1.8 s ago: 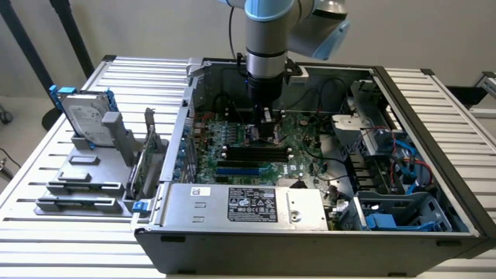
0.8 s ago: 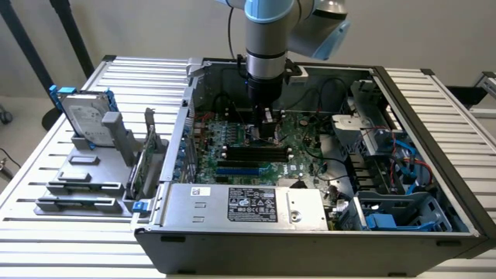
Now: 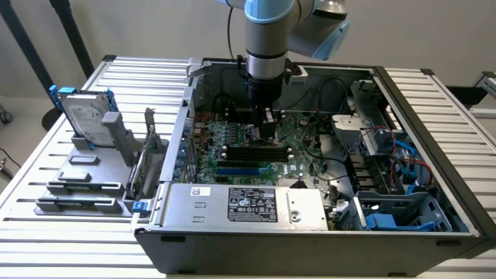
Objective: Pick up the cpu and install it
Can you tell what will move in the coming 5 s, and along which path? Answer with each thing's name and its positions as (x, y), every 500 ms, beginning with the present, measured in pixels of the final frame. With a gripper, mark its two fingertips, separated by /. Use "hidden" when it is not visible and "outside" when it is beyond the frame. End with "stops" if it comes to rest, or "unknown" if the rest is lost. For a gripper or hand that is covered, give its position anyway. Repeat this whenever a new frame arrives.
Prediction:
gripper: (263, 144)/(258, 129) (263, 143)/(258, 129) (263, 143)/(258, 129) (263, 144)/(258, 129) (263, 144)/(258, 129) (263, 141)/(258, 127) (263, 139)/(258, 124) (261, 137)/(256, 123) (257, 134)/(255, 126) (255, 132)/(254, 128) (253, 130)/(253, 130)

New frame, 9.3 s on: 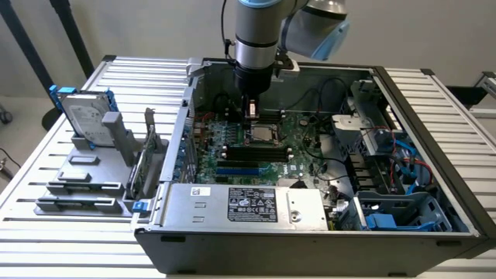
gripper: (246, 129)/(246, 129) (254, 127)/(254, 126) (265, 121)/(265, 121) (276, 117)/(276, 117) (286, 117)/(286, 117) (296, 117)/(296, 117) (306, 117)/(306, 117) (309, 120)/(309, 119) (308, 123)/(308, 122) (307, 124)/(307, 124) (304, 123)/(304, 123)

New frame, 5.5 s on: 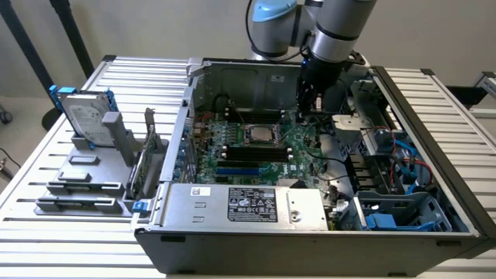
metal CPU socket cover: (280, 125) (279, 125) (276, 125) (269, 126) (261, 133) stops
gripper: (299, 123)/(299, 122) (294, 122)/(294, 122) (288, 122)/(288, 121) (280, 121)/(280, 121) (270, 121)/(270, 121) (259, 122)/(259, 122) (251, 123)/(251, 122) (249, 125)/(249, 124) (248, 127)/(248, 126) (248, 129)/(248, 128) (248, 131)/(248, 131)

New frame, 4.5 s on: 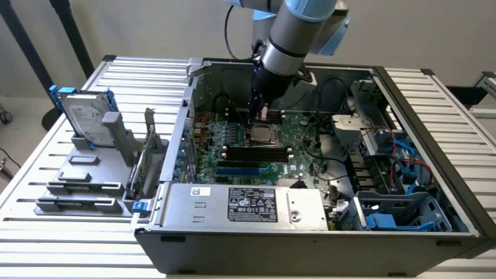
gripper: (248, 129)/(248, 128) (248, 131)/(248, 131) (247, 132)/(247, 132) (245, 133)/(245, 133) (245, 134)/(245, 134) (245, 135)/(245, 135) (245, 132)/(245, 132) (240, 131)/(240, 131) (234, 131)/(234, 131) stops

